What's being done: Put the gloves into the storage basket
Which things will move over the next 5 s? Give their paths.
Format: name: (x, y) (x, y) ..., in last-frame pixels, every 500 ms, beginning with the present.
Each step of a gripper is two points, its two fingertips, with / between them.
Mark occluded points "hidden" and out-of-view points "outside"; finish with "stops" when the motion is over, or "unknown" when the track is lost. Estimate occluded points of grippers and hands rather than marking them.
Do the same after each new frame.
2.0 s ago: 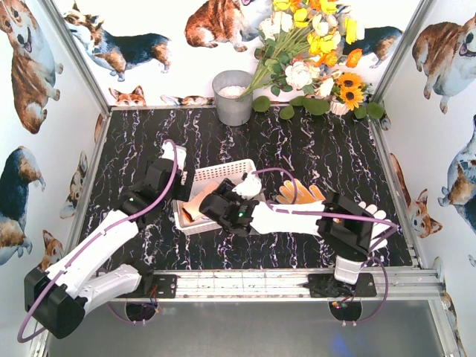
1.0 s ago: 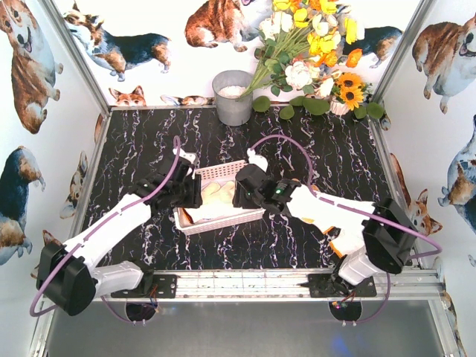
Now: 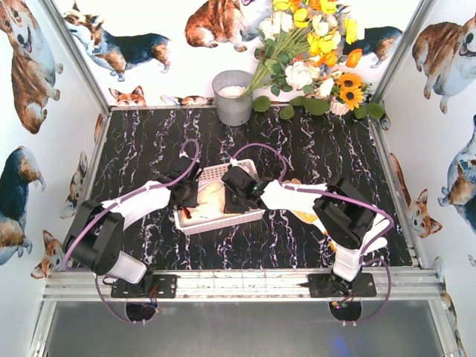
white perforated storage basket: (219, 196) (219, 196) (218, 196) (218, 196) (212, 191) (206, 185) stops
cream gloves with dark red cuffs: (213, 201) (213, 201) (213, 200) (213, 199) (211, 195) (206, 190) stops
white glove with yellow palm and orange cuff: (306, 206) (306, 206) (306, 206) (306, 206) (306, 206) (306, 206) (306, 206) (301, 210) (295, 214) (288, 219) (281, 224)
robot's left gripper: (193, 205)/(194, 205) (190, 200)/(197, 200) (182, 169)/(203, 174) (161, 161)/(185, 165) (156, 157)/(181, 162) (152, 157)/(177, 161) (148, 157)/(173, 159) stops
robot's right gripper: (225, 211)/(228, 211) (222, 203)/(231, 203) (257, 197)/(268, 198) (266, 223)/(273, 224) (252, 211)/(257, 212) (243, 183)/(253, 186) (288, 183)/(299, 188) (313, 195)/(322, 201) (307, 207)/(315, 214) (284, 223)/(293, 231) (295, 220)/(305, 227)

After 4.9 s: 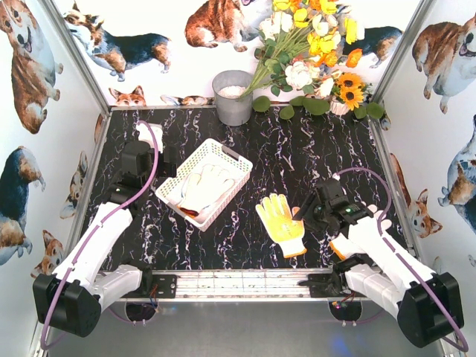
white glove with yellow palm and orange cuff: (281, 224) (279, 224) (275, 224) (266, 227) (257, 230) (257, 231) (262, 228) (276, 223) (288, 222) (265, 233) (263, 233)
robot's left gripper: (146, 156)/(172, 159) (148, 156)/(174, 159) (156, 157)/(180, 161) (195, 180)/(216, 187) (190, 178)/(213, 184) (171, 168)/(196, 174) (172, 167)/(196, 174) (171, 166)/(196, 173) (171, 165)/(196, 172) (175, 167)/(198, 174) (231, 210)/(242, 219)
robot's right gripper: (294, 219)/(304, 225) (293, 237)/(301, 242) (286, 243)/(288, 244) (275, 248)/(275, 248) (270, 250)/(270, 250) (270, 235)/(280, 239) (272, 236)/(274, 237) (287, 219)/(287, 219) (274, 222)/(275, 222) (249, 223)/(263, 222) (275, 235)/(284, 236)

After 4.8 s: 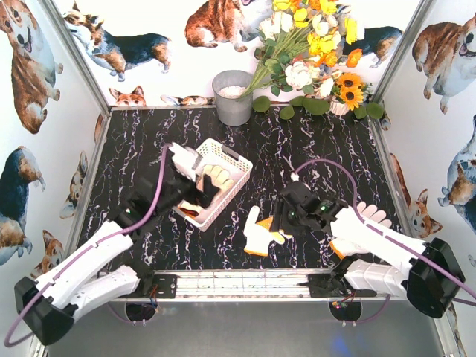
white glove with yellow palm and orange cuff: (359, 231) (359, 231) (359, 231) (359, 231) (359, 231) (359, 231) (359, 231) (359, 231) (353, 232) (327, 227) (296, 222)
robot's left gripper: (203, 179)/(220, 189) (251, 233)/(257, 238) (260, 243)/(262, 247) (262, 246)/(264, 249) (258, 241)/(264, 253) (218, 171)/(238, 186) (169, 159)/(193, 165) (164, 160)/(188, 165) stops
robot's right gripper: (270, 230)/(283, 232) (274, 239)/(279, 241) (273, 234)/(278, 235) (269, 202)/(272, 203) (272, 184)/(281, 188) (314, 199)/(327, 208) (344, 226)/(352, 235) (339, 230)/(346, 237) (335, 236)/(337, 238) (321, 229)/(321, 229) (271, 226)/(271, 226)

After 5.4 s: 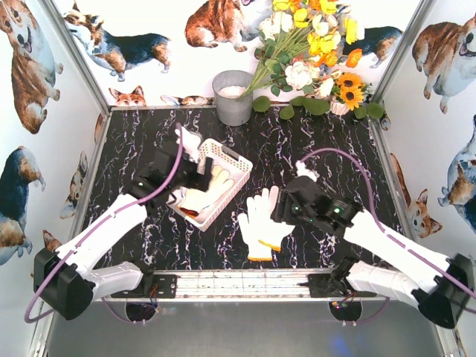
white glove with yellow palm and orange cuff: (274, 217) (274, 217) (274, 217) (274, 217) (274, 216) (274, 216) (275, 215) (289, 214) (298, 215) (277, 213) (277, 213)
robot's left gripper: (191, 169)/(212, 177) (235, 207)/(250, 213) (251, 221)/(264, 228) (261, 227)/(273, 236) (263, 224)/(279, 234) (263, 227)/(276, 235) (265, 228)/(280, 238) (289, 231)/(291, 232) (295, 229)/(296, 229) (268, 231)/(274, 231) (262, 230)/(268, 230)
robot's right gripper: (272, 216)/(284, 217) (278, 235)/(287, 238) (289, 229)/(296, 234) (284, 229)/(284, 229) (280, 220)/(280, 220) (278, 213)/(278, 213) (280, 213)/(280, 213) (294, 208)/(294, 208) (292, 200)/(297, 201) (278, 204)/(290, 208) (277, 232)/(284, 237)

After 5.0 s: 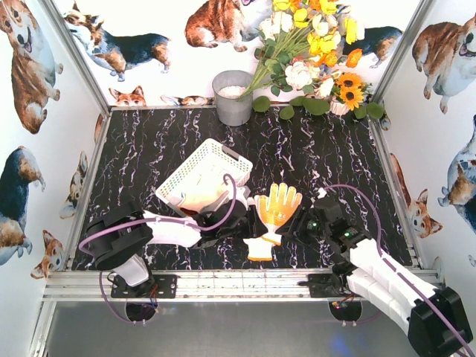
white glove with yellow palm and orange cuff: (277, 213) (277, 213) (278, 212) (277, 208) (269, 195) (262, 186) (261, 190) (261, 196) (258, 203) (257, 210) (260, 217)
robot's left gripper: (261, 229)/(267, 229) (264, 231)/(269, 231) (264, 233)/(267, 233) (272, 224)/(272, 224) (260, 197)/(260, 197) (252, 187)/(252, 187) (251, 191)/(251, 191) (251, 202)/(251, 202) (249, 216)/(249, 216) (246, 228)/(246, 228) (249, 238)/(249, 238)
robot's right gripper: (276, 232)/(283, 237) (278, 235)/(283, 239) (276, 237)/(280, 239) (284, 229)/(284, 229) (276, 198)/(276, 198) (268, 184)/(268, 184) (269, 189)/(269, 189) (269, 200)/(269, 200) (266, 213)/(266, 213) (267, 224)/(267, 224) (267, 239)/(267, 239)

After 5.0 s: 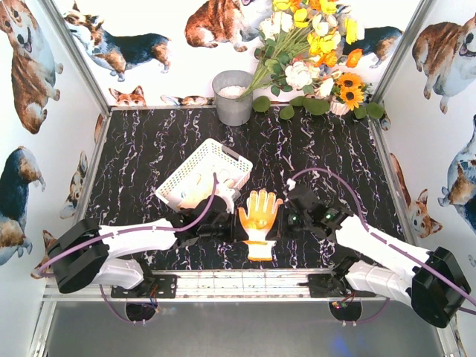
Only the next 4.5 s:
white glove with yellow palm and orange cuff: (260, 217) (259, 219) (260, 222) stops
robot's left gripper: (248, 237)/(248, 237) (249, 242)/(249, 242) (251, 247)/(252, 247) (246, 243)/(250, 244) (253, 241)/(256, 242) (256, 245)/(259, 246) (256, 242)/(259, 243) (255, 244)/(258, 245) (254, 241)/(258, 245) (248, 237)/(256, 255)
robot's right gripper: (267, 238)/(267, 238) (266, 243)/(266, 243) (269, 247)/(269, 247) (272, 252)/(272, 252) (269, 252)/(269, 252) (269, 243)/(277, 245) (266, 252)/(274, 255) (266, 256)/(269, 257) (264, 255)/(265, 255) (262, 247)/(263, 247)

